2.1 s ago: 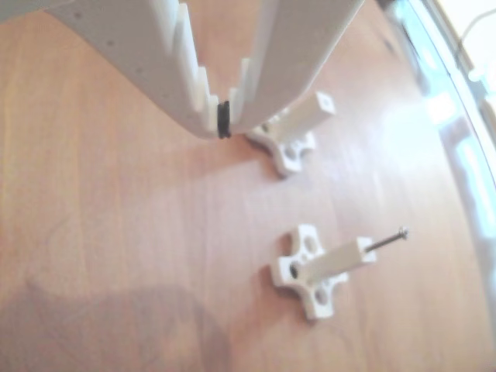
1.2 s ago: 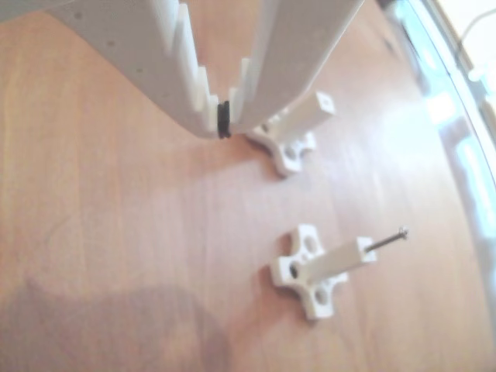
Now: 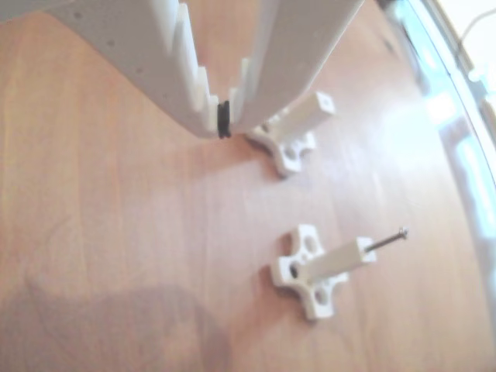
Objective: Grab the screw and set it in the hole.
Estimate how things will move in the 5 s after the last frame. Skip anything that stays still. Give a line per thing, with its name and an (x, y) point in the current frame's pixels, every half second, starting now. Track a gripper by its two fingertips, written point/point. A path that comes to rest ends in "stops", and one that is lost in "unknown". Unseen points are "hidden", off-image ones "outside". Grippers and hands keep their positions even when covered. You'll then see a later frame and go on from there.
metal screw: (388, 240) (388, 240) (388, 240) (388, 240) (388, 240) (411, 233) (384, 246) (354, 252) (350, 242) (336, 228) (307, 208)
white gripper: (222, 135)/(228, 135) (222, 135)/(228, 135) (222, 135)/(228, 135) (222, 135)/(228, 135) (222, 135)/(228, 135) (222, 135)/(228, 135) (222, 136)/(228, 135) (222, 138)/(232, 137) (222, 140)/(239, 139) (223, 141)/(245, 140) (223, 139)/(249, 139)

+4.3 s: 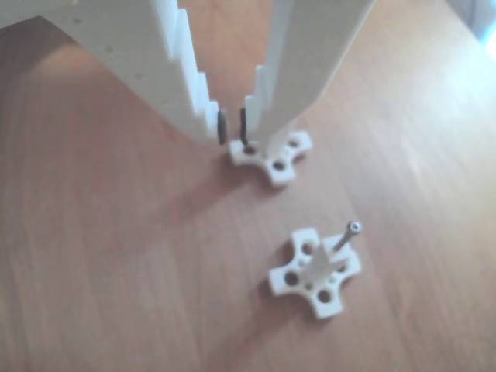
metal screw: (347, 236) (318, 216) (289, 197) (265, 179) (261, 168) (257, 157) (252, 148) (246, 146) (249, 140) (248, 136) (247, 133)
white gripper: (222, 141)/(243, 140) (223, 140)/(247, 140) (223, 139)/(252, 139) (223, 138)/(258, 139) (223, 137)/(272, 139) (223, 137)/(286, 139) (223, 137)/(298, 139) (223, 137)/(298, 139) (223, 136)/(298, 139) (223, 136)/(298, 139) (223, 136)/(287, 139)

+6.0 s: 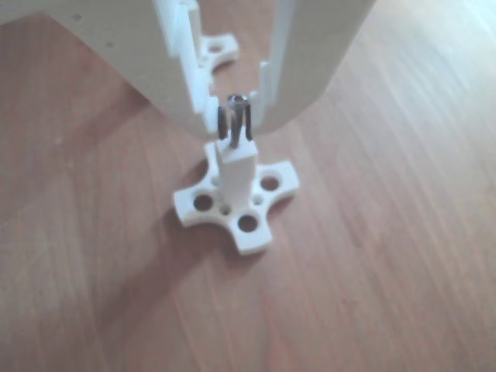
metal screw: (236, 119) (233, 120) (233, 122) (233, 127) stops
white gripper: (223, 136)/(249, 137) (223, 136)/(246, 137) (223, 136)/(246, 137) (223, 137)/(244, 137) (223, 137)/(237, 137) stops

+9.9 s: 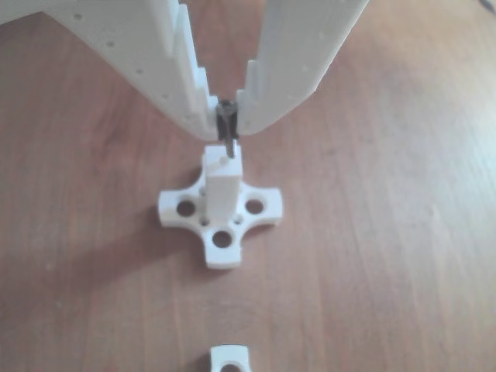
metal screw: (229, 128) (229, 128) (229, 128) (229, 128) (229, 128) (229, 128) (230, 128) (235, 120) (262, 100) (277, 62) (227, 117)
white gripper: (222, 136)/(236, 136) (222, 136)/(236, 136) (222, 136)/(236, 136) (222, 136)/(236, 136) (222, 136)/(236, 136) (222, 137)/(236, 136) (223, 137)/(240, 136) (223, 136)/(285, 137) (223, 136)/(342, 136) (223, 136)/(374, 134) (222, 137)/(333, 139)

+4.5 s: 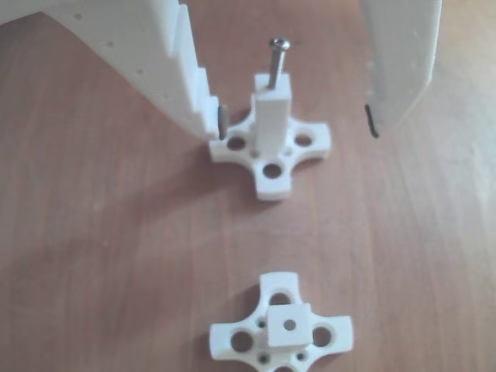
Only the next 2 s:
metal screw: (277, 62) (227, 117) (283, 108) (339, 98) (394, 89)
white gripper: (223, 136)/(374, 134) (222, 137)/(333, 139) (222, 136)/(298, 137) (222, 136)/(263, 136) (222, 135)/(228, 135)

